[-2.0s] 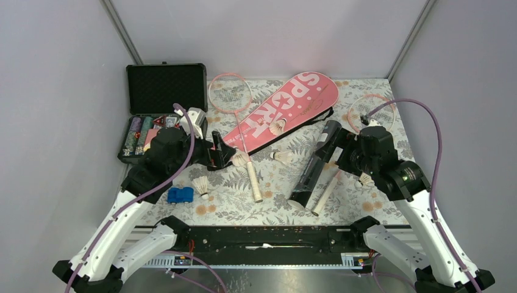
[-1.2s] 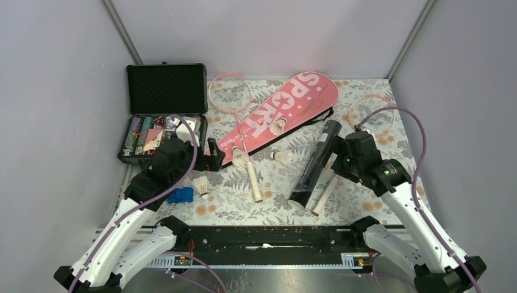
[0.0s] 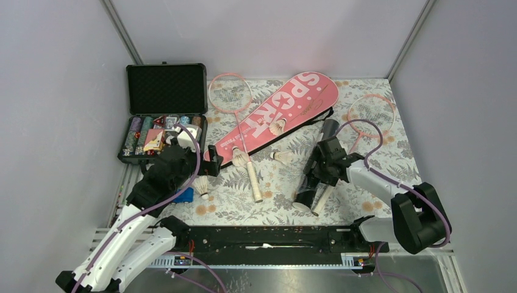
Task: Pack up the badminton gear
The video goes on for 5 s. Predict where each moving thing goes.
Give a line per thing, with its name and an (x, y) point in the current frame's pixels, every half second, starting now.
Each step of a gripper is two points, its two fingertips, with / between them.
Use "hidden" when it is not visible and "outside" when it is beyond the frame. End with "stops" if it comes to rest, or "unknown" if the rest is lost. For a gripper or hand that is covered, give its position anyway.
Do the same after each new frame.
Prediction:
black shuttlecock tube: (317, 164) (317, 163) (309, 156) (297, 174) (288, 186) (281, 193) (278, 195) (270, 184) (255, 168) (253, 171) (252, 174)
clear plastic tube lid: (301, 206) (307, 207) (310, 210) (317, 228) (321, 237) (325, 240) (327, 235) (322, 190) (301, 150) (300, 152) (300, 157)
robot's left gripper: (199, 152)/(222, 157) (214, 152)/(232, 166) (242, 155)/(251, 180) (258, 155)/(260, 180) (270, 164)/(264, 187) (276, 167)/(267, 187) (274, 172)/(268, 188) (256, 168)/(259, 187) (241, 163)/(250, 181) (238, 166)/(247, 184) (239, 170)/(247, 188)
robot's right gripper: (305, 172)/(321, 180) (307, 171)/(321, 177) (300, 166)/(313, 171) (292, 187)/(303, 189) (285, 199)/(295, 200) (283, 206)/(292, 205) (280, 204)/(291, 202) (300, 165)/(316, 159) (317, 159)/(323, 155) (303, 162)/(308, 157) (293, 162)/(295, 160)

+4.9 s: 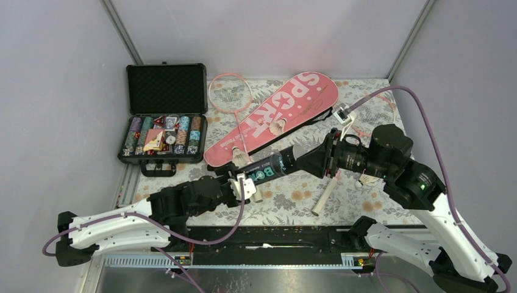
black shuttlecock tube: (252, 174) (251, 176) (253, 173) (251, 171) (245, 167) (234, 155) stops
clear plastic tube lid: (300, 157) (300, 159) (304, 155) (306, 153) (305, 147) (312, 167) (316, 171) stops
robot's left gripper: (239, 169)/(247, 187) (238, 170)/(246, 188) (238, 166)/(246, 185) (233, 166)/(242, 184) (226, 164)/(235, 181) (213, 157)/(226, 172) (209, 156)/(223, 170) (209, 156)/(223, 170) (209, 156)/(223, 170) (214, 158)/(227, 173) (209, 156)/(223, 169)
robot's right gripper: (293, 162)/(296, 159) (295, 162)/(295, 162) (302, 156)/(302, 156) (306, 152)/(306, 152) (313, 146)/(313, 146) (309, 164)/(309, 164) (312, 165)/(312, 165) (317, 157)/(323, 161) (366, 152)/(369, 162) (375, 159)/(374, 170) (382, 163)/(379, 174)

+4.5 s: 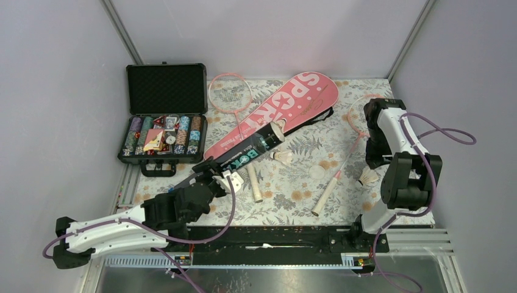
black shuttlecock tube: (232, 159) (231, 156) (230, 153) (229, 152) (233, 157) (236, 166) (241, 171) (249, 175) (250, 173) (250, 169) (252, 166)
white feather shuttlecock: (368, 176) (368, 175) (367, 174) (365, 166) (359, 129) (326, 124) (315, 134) (314, 143) (312, 146) (307, 147) (302, 148)
robot's left gripper: (213, 158)/(226, 172) (209, 157)/(223, 170) (207, 156)/(221, 169) (206, 156)/(220, 169) (211, 160)/(225, 173) (222, 167)/(233, 183) (228, 172)/(237, 190) (238, 173)/(244, 191) (234, 168)/(242, 187) (233, 164)/(242, 183) (234, 161)/(243, 181)
robot's right gripper: (375, 158)/(374, 170) (380, 164)/(377, 175) (371, 168)/(369, 177) (372, 171)/(372, 171) (373, 137)/(373, 137) (334, 123)/(334, 123) (331, 132)/(331, 132) (325, 142)/(325, 142) (322, 146)/(322, 146) (315, 143)/(315, 143) (308, 148)/(308, 148)

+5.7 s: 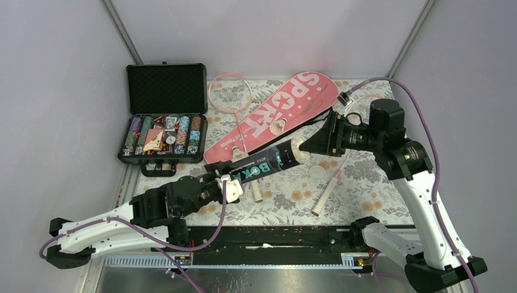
black shuttlecock tube: (251, 168) (249, 169) (247, 170) (241, 172) (231, 167) stops
robot's left gripper: (232, 163)/(241, 182) (235, 164)/(243, 183) (234, 164)/(243, 182) (227, 167)/(236, 184) (215, 162)/(227, 177) stops
robot's right gripper: (300, 147)/(306, 148) (295, 148)/(300, 149) (289, 151)/(296, 152) (298, 137)/(307, 138) (293, 143)/(299, 146) (287, 144)/(293, 150) (286, 145)/(291, 150) (287, 147)/(291, 152) (288, 147)/(288, 147) (291, 149)/(291, 149) (292, 153)/(295, 156)

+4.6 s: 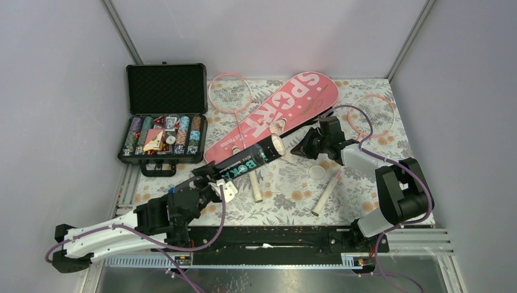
black shuttlecock tube: (230, 166) (232, 167) (234, 168) (237, 174) (239, 178) (239, 179) (238, 179) (236, 176) (233, 171) (230, 166) (216, 161)
white feather shuttlecock: (285, 156) (287, 158) (291, 155) (302, 144) (307, 149) (298, 158) (288, 163) hidden hidden hidden hidden
robot's left gripper: (216, 163)/(227, 178) (217, 163)/(228, 179) (218, 164)/(229, 180) (222, 168)/(231, 184) (226, 171)/(233, 188) (226, 172)/(233, 188) (225, 173)/(232, 190) (223, 172)/(231, 189) (220, 169)/(229, 185) (213, 163)/(224, 178) (201, 158)/(216, 171)
robot's right gripper: (292, 151)/(292, 151) (291, 153)/(295, 156) (293, 152)/(293, 152) (307, 134)/(307, 134) (315, 150)/(315, 150) (306, 160)/(306, 160) (287, 160)/(287, 160) (277, 162)/(277, 162) (275, 157)/(279, 157) (286, 135)/(295, 132) (291, 133)/(300, 127)

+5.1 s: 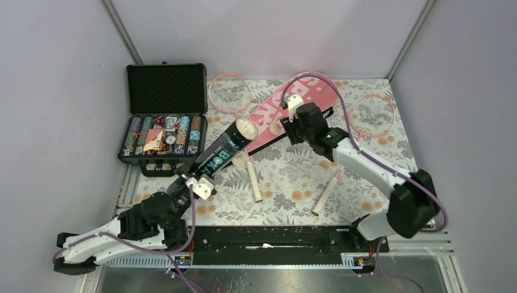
black shuttlecock tube: (213, 159) (211, 158) (214, 158) (218, 158) (223, 162) (237, 174) (238, 177) stops
white feather shuttlecock: (278, 126) (278, 126) hidden (276, 118) (292, 126) (308, 149) (305, 168) (295, 169) (291, 168) (288, 168) (286, 168)
robot's left gripper: (199, 157)/(214, 170) (197, 156)/(214, 170) (200, 156)/(216, 170) (203, 157)/(218, 170) (207, 159)/(222, 173) (224, 169)/(232, 186) (225, 171)/(234, 188) stops
robot's right gripper: (289, 132)/(299, 126) (280, 128)/(288, 120) (279, 126)/(283, 122) (289, 118)/(289, 118) (301, 117)/(301, 117) (315, 144)/(315, 144) (312, 166)/(312, 166) (301, 163)/(301, 163) (293, 164)/(293, 164) (288, 164)/(288, 164) (284, 163)/(284, 163)

